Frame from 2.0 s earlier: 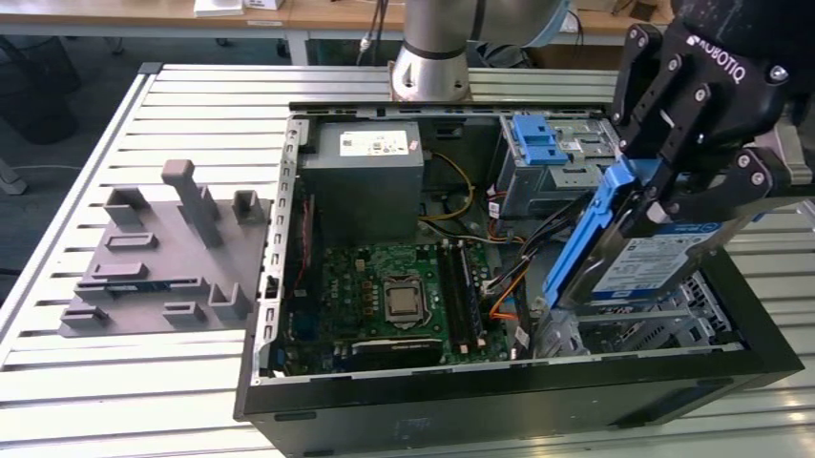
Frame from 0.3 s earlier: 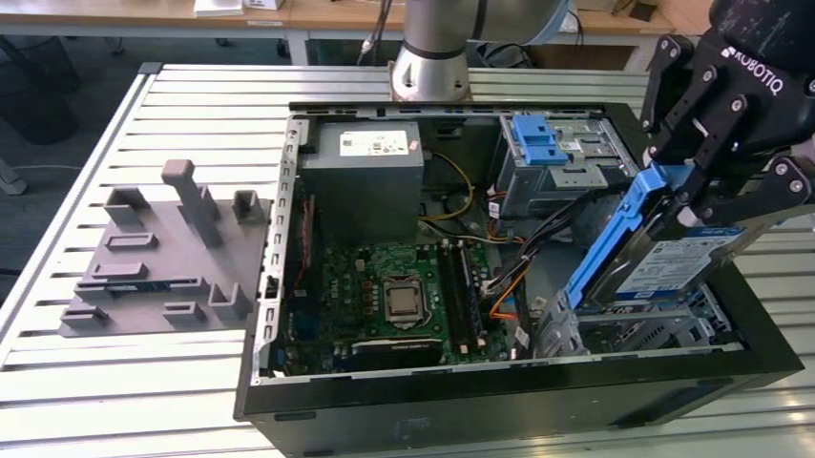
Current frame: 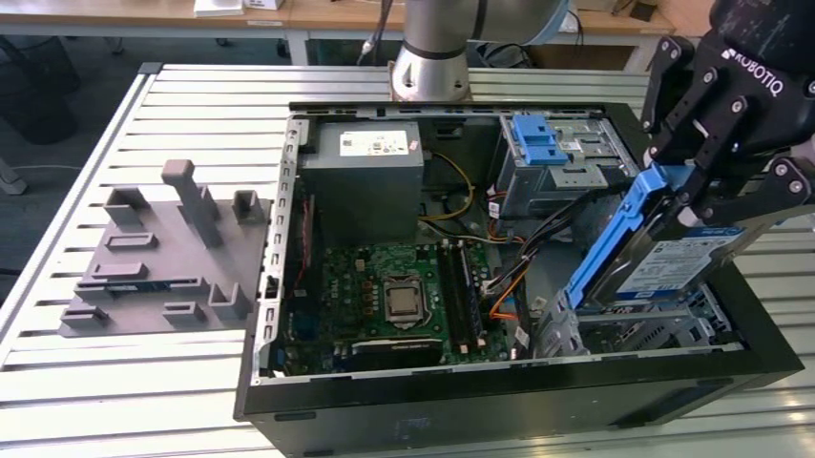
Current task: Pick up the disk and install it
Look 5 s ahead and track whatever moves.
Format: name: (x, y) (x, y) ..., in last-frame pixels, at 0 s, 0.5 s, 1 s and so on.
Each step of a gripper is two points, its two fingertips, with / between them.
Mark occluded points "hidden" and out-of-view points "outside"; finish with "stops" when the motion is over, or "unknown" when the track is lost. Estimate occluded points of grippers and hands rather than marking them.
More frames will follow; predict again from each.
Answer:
hard drive in blue caddy: (681, 243) (679, 241) (678, 241) (677, 244) (676, 247) (675, 250) (674, 254) (673, 258) (671, 261) (669, 265) (667, 268)
gripper: (646, 201)/(664, 231) (644, 200)/(661, 229) (644, 200)/(661, 229) (643, 203)/(660, 232) (641, 207)/(658, 236) (638, 212)/(654, 240) (635, 217)/(650, 245) (632, 221)/(648, 249) (630, 224)/(645, 252) (628, 228)/(643, 256) (624, 233)/(639, 261)

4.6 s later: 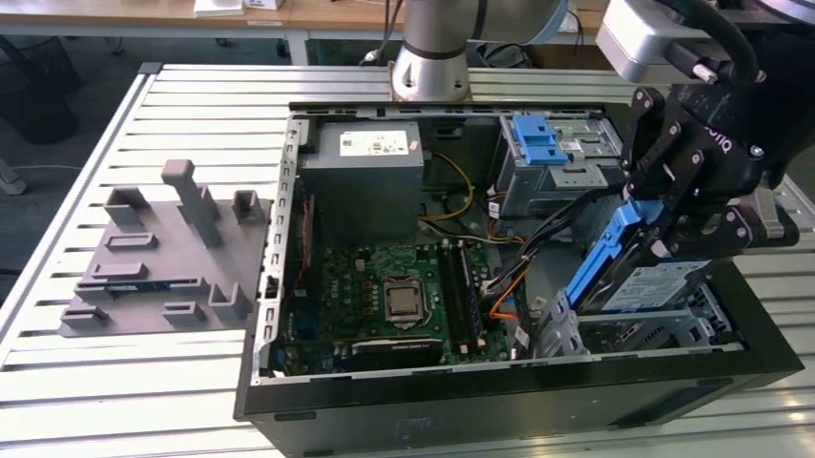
hard drive in blue caddy: (669, 266) (667, 269) (666, 272) (664, 275) (649, 290) (614, 323) stops
gripper: (627, 229)/(642, 257) (624, 234)/(638, 262) (620, 239)/(634, 267) (619, 241)/(633, 269) (619, 241)/(633, 270) (617, 239)/(634, 273) (621, 251)/(627, 264) (624, 257)/(624, 258) stops

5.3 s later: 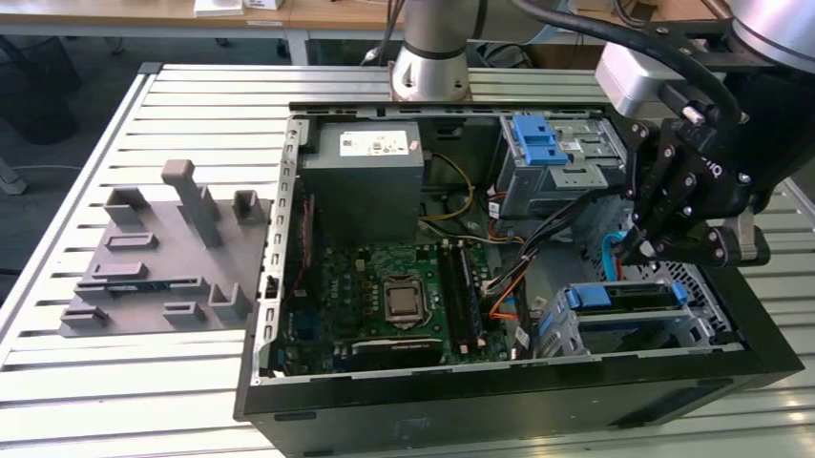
gripper: (630, 257)/(630, 257) (647, 256)/(647, 257) (664, 256)/(664, 256) (675, 255)/(676, 255) (682, 252)/(682, 252) (674, 240)/(675, 241) (671, 241)/(671, 241) (671, 241)/(671, 242) (666, 240)/(671, 247) (660, 241)/(669, 255) (658, 244)/(666, 258)

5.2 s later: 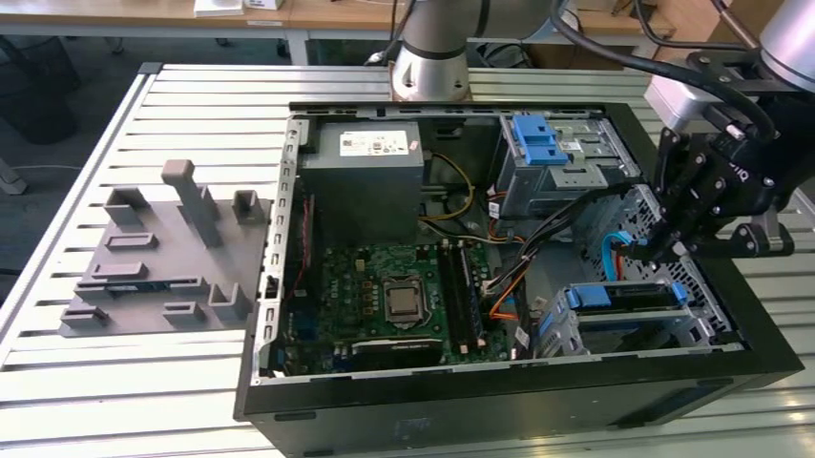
gripper: (657, 245)/(665, 258) (656, 244)/(664, 257) (653, 239)/(661, 252) (653, 240)/(661, 253) (654, 245)/(662, 258) (652, 246)/(660, 259) (654, 250)/(658, 256) (652, 248)/(655, 254) (652, 257)/(655, 263) (648, 262)/(651, 268) (647, 264)/(650, 270)

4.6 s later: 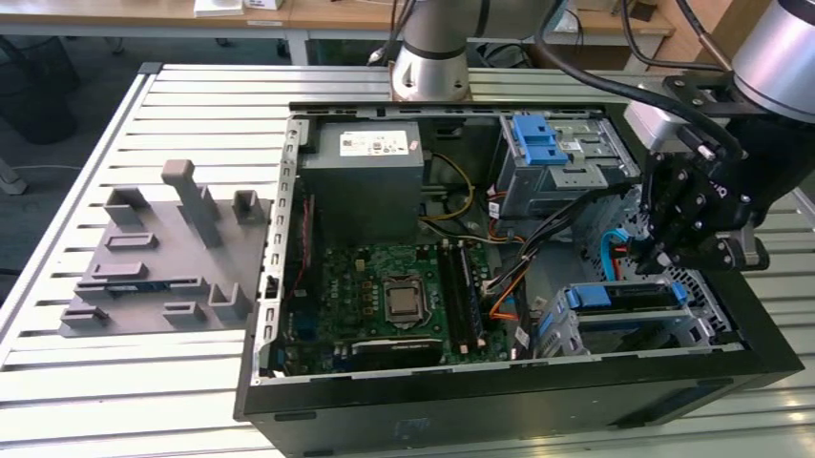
gripper: (647, 262)/(651, 268) (647, 265)/(650, 271) (647, 269)/(650, 275) (647, 272)/(651, 278) (647, 274)/(650, 280) stops

